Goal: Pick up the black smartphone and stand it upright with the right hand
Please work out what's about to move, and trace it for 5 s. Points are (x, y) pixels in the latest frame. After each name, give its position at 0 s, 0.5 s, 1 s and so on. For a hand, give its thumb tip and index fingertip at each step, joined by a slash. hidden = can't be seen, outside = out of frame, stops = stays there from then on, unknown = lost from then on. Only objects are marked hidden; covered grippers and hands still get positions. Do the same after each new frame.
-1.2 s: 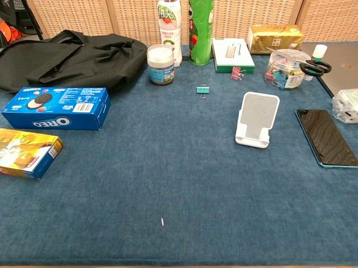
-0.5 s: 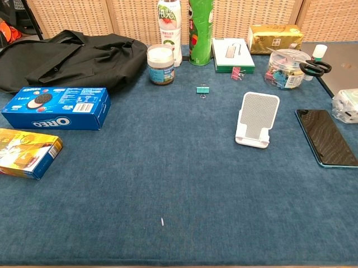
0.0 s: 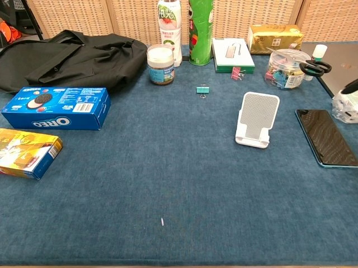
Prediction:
black smartphone: (326, 137) (326, 137) (326, 137) (326, 137) (328, 140) (342, 151) (354, 159) (357, 165) (357, 175) stops
plastic-wrapped white box: (349, 106) (349, 106) (349, 106) (349, 106) (349, 106) (353, 108) (357, 112) hidden hidden hidden hidden
right robot hand: (357, 126)/(341, 93) (357, 134)/(320, 101) (353, 141)/(304, 107) (342, 147)/(289, 114) (343, 150)/(294, 119) (357, 162)/(319, 125) (357, 172)/(344, 134) (357, 179)/(357, 142) (357, 188)/(357, 151) (357, 190)/(344, 150) (357, 191)/(341, 153)

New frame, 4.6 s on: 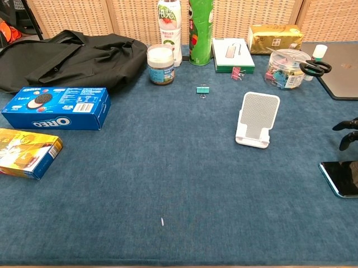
black smartphone: (357, 178) (357, 177) (357, 171) (357, 147) (315, 82) (273, 66) (267, 80) (269, 96) (268, 101) (263, 100) (262, 100)
right robot hand: (357, 190)/(341, 150) (357, 191)/(341, 154) (357, 187)/(339, 153) (357, 163)/(331, 130) (336, 94)/(292, 65) (299, 76)/(244, 66) (292, 88)/(236, 92) (293, 103)/(237, 114) (291, 108)/(237, 119) (292, 111)/(234, 117) (293, 110)/(227, 108)

